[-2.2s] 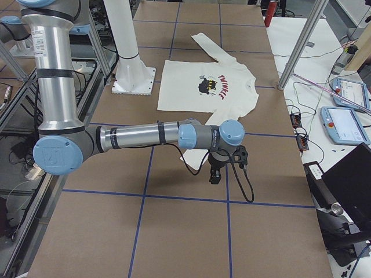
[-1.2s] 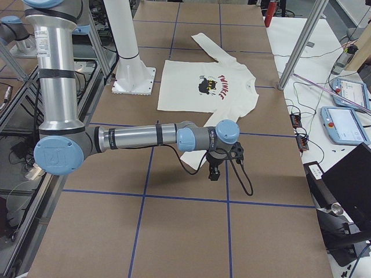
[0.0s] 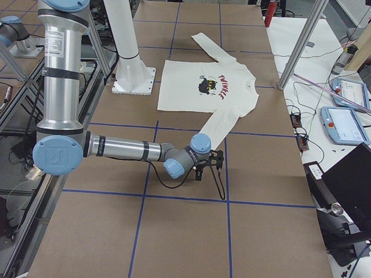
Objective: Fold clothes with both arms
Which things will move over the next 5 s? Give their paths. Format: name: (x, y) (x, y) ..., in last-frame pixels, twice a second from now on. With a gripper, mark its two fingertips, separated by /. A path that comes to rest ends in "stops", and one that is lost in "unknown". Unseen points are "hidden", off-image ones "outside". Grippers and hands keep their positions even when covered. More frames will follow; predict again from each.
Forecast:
white long-sleeved shirt: (209, 93) (209, 93) (209, 93) (209, 92) (209, 91) (209, 89) (209, 87) stops
robot's left gripper: outside/(211, 0) outside/(211, 0) outside/(212, 0) outside/(211, 0) outside/(211, 0) outside/(212, 0) outside outside outside/(212, 1) (211, 7)/(209, 11) (205, 19)/(203, 22)
robot's right gripper: (201, 161)/(199, 177) (198, 161)/(196, 177) (197, 163)/(196, 175) (196, 167)/(196, 169) (202, 141)/(201, 141) (218, 87)/(218, 87) (226, 56)/(226, 56) (221, 51)/(221, 52) (219, 47)/(218, 53) (216, 51)/(213, 63) (223, 69)/(219, 82)

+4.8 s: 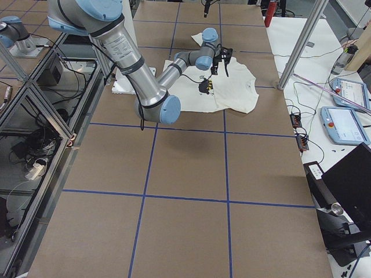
robot's left gripper: (207, 15)/(205, 19) (202, 24)/(202, 27) (201, 29)/(200, 32) (201, 32)/(199, 34) (200, 34)/(199, 36) (200, 35)/(200, 35) (202, 33)/(202, 33) (211, 38)/(211, 38) (226, 61)/(226, 61) (224, 84)/(224, 84) (222, 92)/(222, 92)
robot's right gripper: (221, 63)/(217, 75) (223, 79)/(219, 92) (222, 83)/(218, 96) (221, 84)/(218, 97) (221, 83)/(218, 96) (221, 81)/(218, 95) (221, 82)/(217, 95) (218, 86)/(215, 100) (219, 95)/(214, 109) (219, 101)/(215, 115) (219, 102)/(215, 116)

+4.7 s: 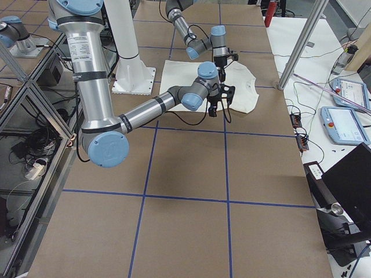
robot's left gripper: (223, 89)/(223, 89) (220, 90)/(221, 91) (214, 69)/(216, 70) (213, 57)/(214, 58) (212, 54)/(213, 56) (212, 55)/(213, 56) (212, 55)/(213, 57) (212, 55)/(213, 57) (211, 55)/(213, 57) (194, 54)/(196, 57) (173, 56)/(175, 59)
robot's right gripper: (219, 102)/(215, 116) (219, 102)/(215, 116) (210, 91)/(205, 103) (188, 89)/(182, 100) (175, 95)/(168, 103) (168, 101)/(161, 108) (164, 105)/(157, 111) (162, 107)/(157, 111) (158, 108)/(158, 109) (156, 106)/(156, 106) (154, 106)/(154, 106)

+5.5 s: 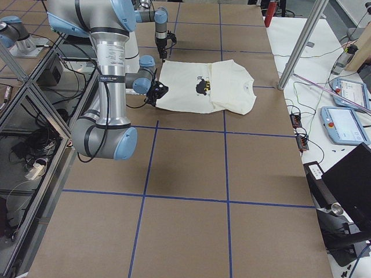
white long-sleeved shirt: (206, 87) (206, 87) (206, 87) (206, 87) (206, 86) (208, 86) (209, 85) (213, 85) (217, 85) (221, 85) (221, 85)
robot's left gripper: (162, 59)/(164, 62) (162, 59)/(164, 63) (163, 60)/(166, 63) (164, 61)/(165, 63) (164, 58)/(164, 58) (156, 50)/(156, 50) (168, 50)/(168, 50) (202, 45)/(203, 45) (222, 45)/(222, 46) (228, 53)/(228, 53) (228, 54)/(230, 55)
robot's right gripper: (155, 106)/(155, 106) (155, 106)/(155, 106) (155, 106)/(155, 106) (155, 106)/(155, 106) (156, 105)/(156, 106) (154, 100)/(154, 100) (168, 95)/(168, 95) (205, 97)/(205, 97) (232, 102)/(232, 103) (239, 106)/(239, 106) (241, 101)/(240, 103)

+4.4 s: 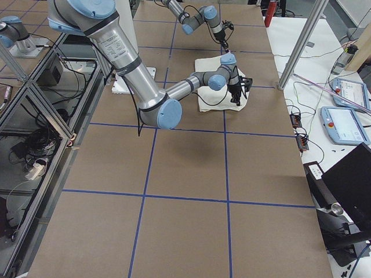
white long-sleeved shirt: (221, 85) (221, 85) (221, 85) (221, 85) (221, 85) (221, 85) (216, 86) (206, 90) (195, 94) (189, 96) (189, 96)
robot's left gripper: (228, 53)/(228, 53) (228, 54)/(229, 55) (227, 49)/(228, 50) (223, 47)/(225, 48) (223, 48)/(225, 49) (223, 48)/(225, 49) (223, 48)/(225, 49) (223, 47)/(225, 48) (221, 47)/(223, 47) (213, 50)/(215, 50) (199, 56)/(202, 57)
robot's right gripper: (239, 105)/(239, 106) (241, 103)/(241, 104) (231, 94)/(229, 101) (214, 100)/(208, 108) (208, 103)/(201, 111) (205, 106)/(201, 110) (202, 105)/(201, 105) (187, 99)/(187, 99) (157, 100)/(157, 100) (147, 95)/(144, 100) (165, 93)/(157, 104)

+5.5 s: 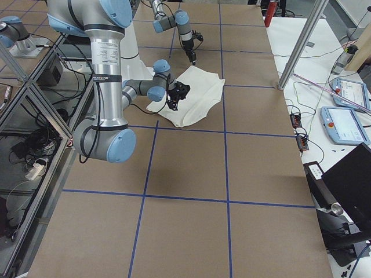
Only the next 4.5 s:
white long-sleeved shirt: (189, 96) (189, 96) (189, 96) (189, 96) (196, 91) (203, 85) (210, 80) stops
robot's left gripper: (192, 62)/(194, 65) (189, 65)/(192, 68) (188, 67)/(190, 70) (190, 68)/(191, 68) (196, 59)/(196, 59) (212, 53)/(212, 53) (237, 58)/(237, 58) (236, 57)/(237, 57) (229, 52)/(230, 53) (228, 51)/(230, 53)
robot's right gripper: (185, 99)/(177, 110) (189, 100)/(182, 111) (190, 99)/(182, 110) (190, 99)/(182, 110) (190, 98)/(182, 110) (191, 94)/(184, 105) (191, 93)/(184, 104) (193, 87)/(187, 98) (194, 79)/(189, 89) (187, 81)/(186, 88)

